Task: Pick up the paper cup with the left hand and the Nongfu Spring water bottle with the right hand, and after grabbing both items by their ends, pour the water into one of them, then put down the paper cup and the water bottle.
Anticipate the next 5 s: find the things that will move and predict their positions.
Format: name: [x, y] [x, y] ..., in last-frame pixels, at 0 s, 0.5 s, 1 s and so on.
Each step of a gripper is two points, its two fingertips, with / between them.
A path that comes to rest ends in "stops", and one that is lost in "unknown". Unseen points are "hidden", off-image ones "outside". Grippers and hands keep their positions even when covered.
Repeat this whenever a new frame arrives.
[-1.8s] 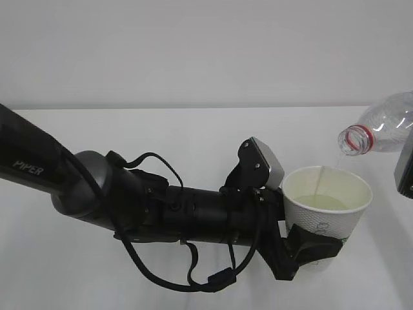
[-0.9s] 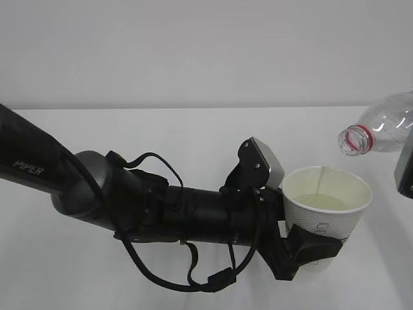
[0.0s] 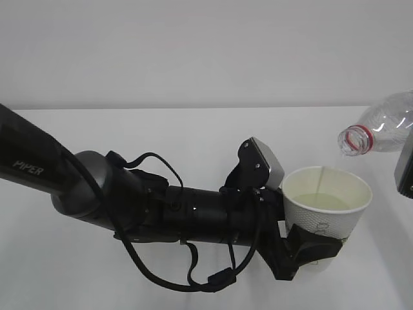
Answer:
white paper cup: [325, 215] [325, 215] [325, 212] [324, 208] [324, 205] stops
clear water bottle with red label: [392, 123] [392, 121] [393, 118] [393, 115] [394, 112] [398, 106] [403, 98] [408, 91] [411, 98] [409, 114] [405, 124]
robot's left gripper: [313, 215]/[334, 242] [313, 215]/[334, 242] [313, 208]/[335, 234] [313, 205]/[335, 230] [312, 205]/[334, 230] [312, 206]/[334, 231] [311, 206]/[333, 231] [311, 206]/[333, 231] stops
robot's right gripper: outside outside outside outside outside [412, 112]/outside [410, 112]/outside [407, 110]/outside [405, 107]/outside [404, 103]/outside [391, 115]/outside

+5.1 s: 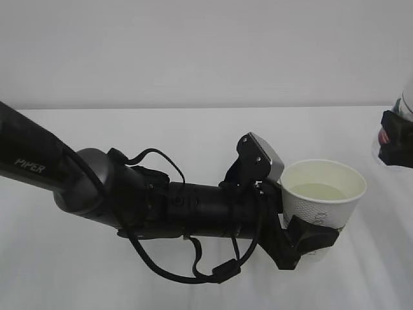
clear water bottle with red label: [404, 126] [400, 138] [397, 150] [393, 156] [392, 156] [392, 156] [391, 156] stops
robot's right gripper: [388, 121]/outside [376, 140]/[407, 138] [369, 155]/[398, 153] [364, 161]/[393, 160] [362, 163]/[392, 162] [361, 165]/[393, 164] [359, 164]/[395, 163] [354, 160]/[394, 158] [358, 179]/[399, 177] [368, 213]/[410, 210] [385, 195]/outside

